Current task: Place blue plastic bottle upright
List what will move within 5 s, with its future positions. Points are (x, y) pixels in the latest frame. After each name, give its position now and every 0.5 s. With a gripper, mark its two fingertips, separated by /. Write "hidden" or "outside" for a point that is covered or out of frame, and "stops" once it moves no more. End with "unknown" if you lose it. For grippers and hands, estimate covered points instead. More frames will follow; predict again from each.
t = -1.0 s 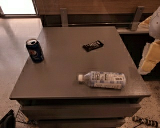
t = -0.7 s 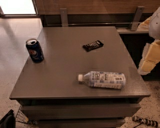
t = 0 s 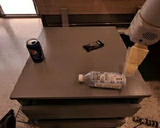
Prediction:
clear plastic bottle with blue label: (103, 80) (103, 80) (103, 80) (103, 80) (103, 80) (103, 80) (102, 78) (102, 77) (102, 77) (102, 73) (105, 66)
robot gripper with yellow fingers: (128, 74)/(126, 33) (116, 82)/(114, 42) (108, 88)/(107, 48) (105, 92)/(104, 52) (106, 93)/(105, 55) (106, 93)/(106, 58) (106, 90)/(107, 63) (106, 87)/(107, 68) (106, 86)/(107, 70) (106, 82)/(107, 66) (108, 75)/(110, 59)

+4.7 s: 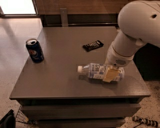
clear plastic bottle with blue label: (102, 72) (107, 63) (112, 53) (113, 50) (112, 49) (110, 50) (108, 55) (110, 60) (112, 62) stops
robot gripper with yellow fingers: (106, 81)/(108, 64) (109, 72)/(112, 56) (112, 63)/(116, 48) (111, 62)/(116, 48) (109, 62)/(114, 49) (105, 64)/(111, 52) (103, 67)/(108, 56) (104, 72)/(110, 61) (105, 75)/(112, 64) stops

